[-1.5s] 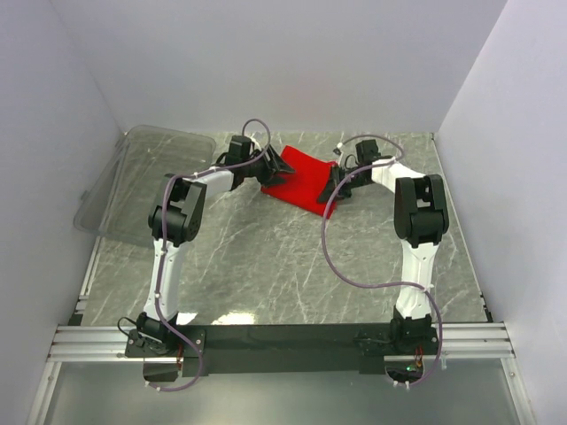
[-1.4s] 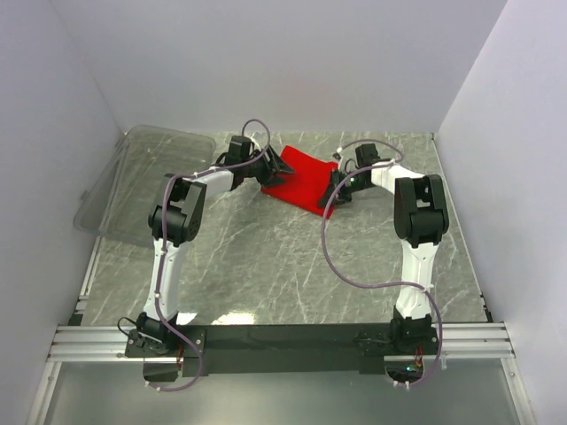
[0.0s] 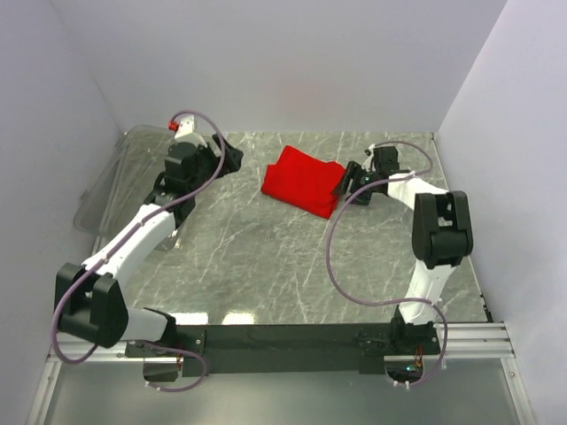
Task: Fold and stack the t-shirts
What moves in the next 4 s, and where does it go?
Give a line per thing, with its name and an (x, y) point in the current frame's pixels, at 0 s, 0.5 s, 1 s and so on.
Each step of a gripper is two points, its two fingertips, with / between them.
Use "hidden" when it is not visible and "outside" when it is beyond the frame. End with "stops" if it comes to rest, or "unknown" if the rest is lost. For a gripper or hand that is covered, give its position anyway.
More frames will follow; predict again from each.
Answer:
folded red t-shirt: (303, 182) (303, 182) (319, 181) (391, 174) (401, 175) stops
robot's left gripper: (218, 159)/(241, 152) (208, 168)/(232, 160) (208, 174)/(232, 167) (209, 177)/(232, 169) (211, 177)/(234, 170) (208, 176)/(232, 169) (192, 172)/(219, 164) (182, 178)/(211, 172) (180, 183)/(208, 176)
robot's right gripper: (332, 194)/(344, 201) (327, 195)/(333, 200) (342, 194)/(342, 194) (421, 180)/(421, 180) (429, 185)/(440, 185) (415, 176)/(427, 174) (400, 190)/(428, 182) (409, 202)/(440, 204) (421, 197)/(452, 205)

